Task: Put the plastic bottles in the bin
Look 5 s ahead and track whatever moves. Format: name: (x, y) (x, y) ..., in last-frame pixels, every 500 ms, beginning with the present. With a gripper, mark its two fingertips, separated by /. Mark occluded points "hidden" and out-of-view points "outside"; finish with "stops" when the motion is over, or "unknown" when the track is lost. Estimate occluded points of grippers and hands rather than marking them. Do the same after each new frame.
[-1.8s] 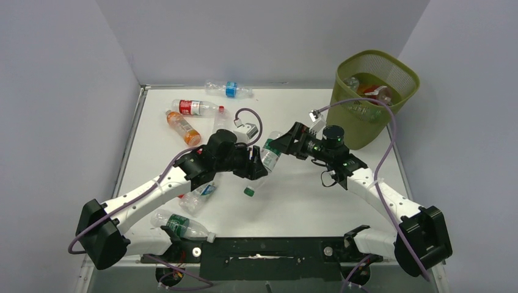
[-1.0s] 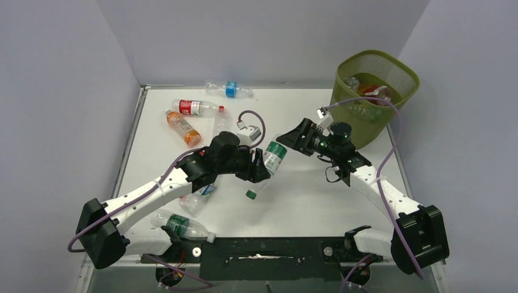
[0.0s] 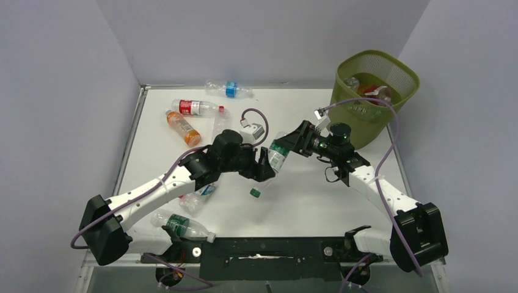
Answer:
green-label bottle with green cap: (270, 163) (294, 137) (359, 97) (398, 68) (385, 68) (367, 79) (369, 83) stops
robot's left gripper: (261, 168)/(275, 174) (258, 150)/(276, 158) (237, 143)/(258, 148) (231, 149)/(251, 154) (225, 147)/(245, 151) (223, 148)/(243, 152) (217, 145)/(239, 147) (209, 135)/(232, 134) (209, 131)/(230, 131) (212, 131)/(228, 132) (214, 134)/(227, 135)
robot's right gripper: (276, 142)/(284, 145) (303, 116)/(312, 120) (385, 69)/(395, 76) (423, 47)/(429, 57) (409, 35)/(421, 45) (387, 52)/(409, 64) (371, 54)/(395, 62) (298, 118)/(316, 119) (293, 153)/(310, 155) (292, 156)/(308, 158) (291, 157)/(307, 159)

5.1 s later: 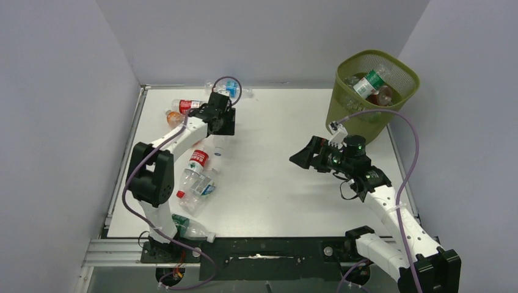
clear unlabelled bottle: (222, 132) (247, 136) (257, 149) (263, 160) (267, 167) (271, 170) (272, 170) (272, 169) (273, 169) (294, 142) (346, 90)
robot's left gripper: (217, 131)/(230, 132) (241, 138)/(253, 141) (249, 150)/(262, 153) (257, 160)/(269, 164) (262, 166)/(273, 171) (267, 169)/(278, 174) (268, 168)/(280, 174) (267, 167)/(279, 173) (267, 167)/(279, 173) (261, 161)/(281, 169) (248, 151)/(269, 157)
robot's right gripper: (290, 158)/(306, 161) (289, 160)/(304, 163) (289, 155)/(303, 160) (287, 151)/(301, 157) (286, 143)/(298, 149) (283, 142)/(295, 148) (283, 142)/(293, 147) (276, 149)/(288, 155) (278, 150)/(286, 154) (290, 130)/(299, 133) (369, 57)/(385, 61)

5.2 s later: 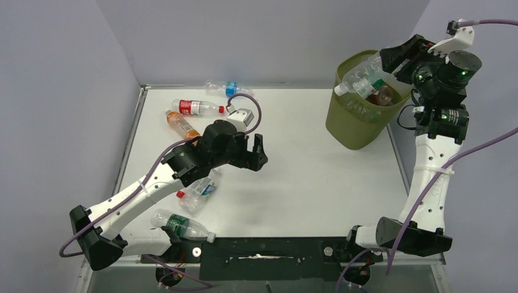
clear unlabelled bottle: (367, 71) (368, 77) (369, 85) hidden hidden hidden (376, 96) stops
orange bottle: (183, 128) (183, 128) (183, 128) (183, 128) (183, 128) (183, 128) (182, 128) (180, 129) (176, 129) (179, 114) (222, 120)
robot's left gripper: (245, 152)/(266, 158) (240, 153)/(262, 159) (240, 154)/(261, 161) (241, 155)/(262, 161) (232, 148)/(255, 151) (191, 133)/(214, 126) (178, 137)/(196, 124) (177, 144)/(193, 131) (179, 145)/(191, 136) (176, 131)/(189, 123) (207, 131)/(219, 125)
robot's right gripper: (384, 51)/(400, 57) (401, 48)/(418, 56) (392, 53)/(413, 63) (375, 58)/(403, 66) (370, 60)/(399, 65) (302, 99)/(323, 98) (291, 120)/(311, 118) (291, 130)/(311, 129) (289, 135)/(309, 135) (287, 137)/(306, 138) (281, 135)/(297, 137)

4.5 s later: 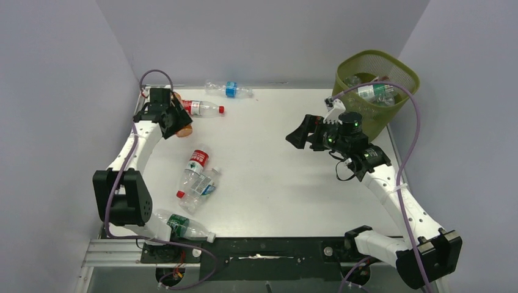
orange bottle: (179, 114) (221, 120) (256, 127) (274, 133) (288, 134) (301, 122) (348, 82) (374, 68) (376, 77) (373, 82) (372, 84)
robot's left gripper: (176, 132)/(189, 123) (207, 131)/(218, 125) (246, 145)/(255, 143) (265, 155)/(273, 155) (268, 156)/(276, 157) (262, 147)/(274, 149) (243, 142)/(257, 142) (239, 144)/(252, 144) (237, 146)/(251, 146) (233, 145)/(247, 144) (225, 138)/(242, 135)
robot's right gripper: (287, 137)/(306, 138) (281, 136)/(297, 137) (281, 127)/(295, 131) (280, 121)/(292, 125) (283, 122)/(291, 125) (302, 105)/(311, 108) (371, 56)/(383, 61) (393, 42)/(407, 51) (380, 43)/(402, 53) (390, 43)/(416, 53) (378, 61)/(402, 70)

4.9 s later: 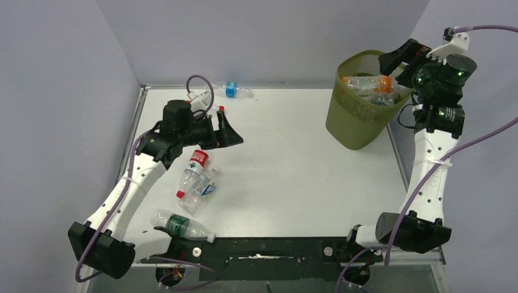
red-label bottle with red cap: (197, 108) (197, 108) (197, 108) (197, 108) (198, 108) (199, 109) (201, 111) (221, 108) (253, 122) (266, 130) (269, 131)
robot's left gripper: (226, 142)/(242, 139) (202, 119)/(216, 106) (193, 110)/(203, 94) (181, 108)/(190, 91) (182, 115)/(190, 98) (183, 117)/(191, 102) (188, 118)/(194, 107) (211, 99)/(219, 90) (247, 112)/(256, 108) (264, 121)/(274, 118) (264, 119)/(275, 117)
robot's right gripper: (381, 56)/(406, 65) (327, 93)/(348, 94) (290, 132)/(309, 131) (285, 137)/(303, 136) (282, 142)/(299, 139) (282, 143)/(299, 141) (282, 143)/(299, 141) (282, 143)/(298, 141) (277, 131)/(293, 130) (263, 132)/(280, 130) (262, 132)/(277, 131)

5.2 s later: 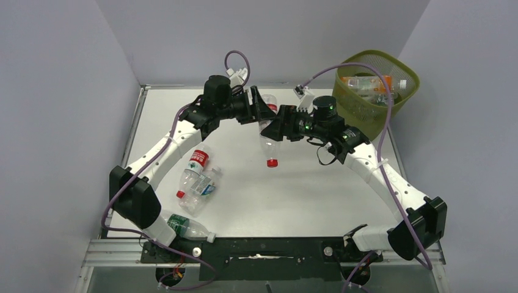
red-label bottle with red cap: (270, 130) (268, 143) (268, 154) (277, 147) (322, 94) (379, 51) (398, 61) (401, 67) (392, 66) (383, 74) (375, 81)
robot's left gripper: (265, 118)/(276, 115) (264, 123)/(274, 120) (262, 135)/(277, 133) (254, 123)/(269, 120) (237, 116)/(252, 111) (229, 126)/(243, 121) (228, 126)/(242, 122) (226, 127)/(240, 122) (223, 125)/(236, 120) stops
robot's right gripper: (262, 133)/(276, 131) (260, 139)/(271, 138) (262, 159)/(272, 157) (265, 160)/(275, 159) (306, 94)/(319, 95) (371, 48)/(386, 53) (388, 68)/(404, 75) (397, 65)/(413, 73) (378, 67)/(393, 73) (365, 68)/(385, 75) (367, 67)/(390, 75)

